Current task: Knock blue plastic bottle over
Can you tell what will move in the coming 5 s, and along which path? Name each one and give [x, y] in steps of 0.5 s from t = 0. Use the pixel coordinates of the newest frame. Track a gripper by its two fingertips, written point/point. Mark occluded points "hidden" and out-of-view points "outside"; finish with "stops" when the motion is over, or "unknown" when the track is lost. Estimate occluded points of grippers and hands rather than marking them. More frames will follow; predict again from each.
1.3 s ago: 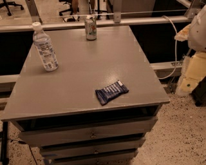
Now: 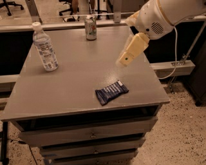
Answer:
clear plastic water bottle: [45, 49] [45, 49] [45, 49] [45, 49] [44, 49] [44, 49] [52, 44] [66, 35] [79, 39] [89, 50] [91, 58]
robot gripper with yellow fingers: [120, 65]/[126, 22] [112, 65]/[121, 23] [85, 63]/[97, 24] [57, 60]/[70, 27] [47, 58]/[56, 35] [37, 57]/[41, 44] [42, 49]/[45, 41] [57, 42]/[58, 33] [74, 48]/[73, 39] [86, 59]/[83, 50] [89, 68]/[86, 57]

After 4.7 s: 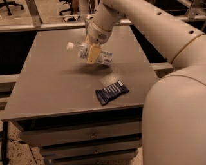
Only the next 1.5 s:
clear plastic water bottle: [92, 54] [90, 58] [90, 60] [90, 63]
robot gripper with yellow fingers: [90, 63]/[86, 53] [89, 68]/[86, 58] [91, 71]/[83, 54] [93, 74]/[80, 49]

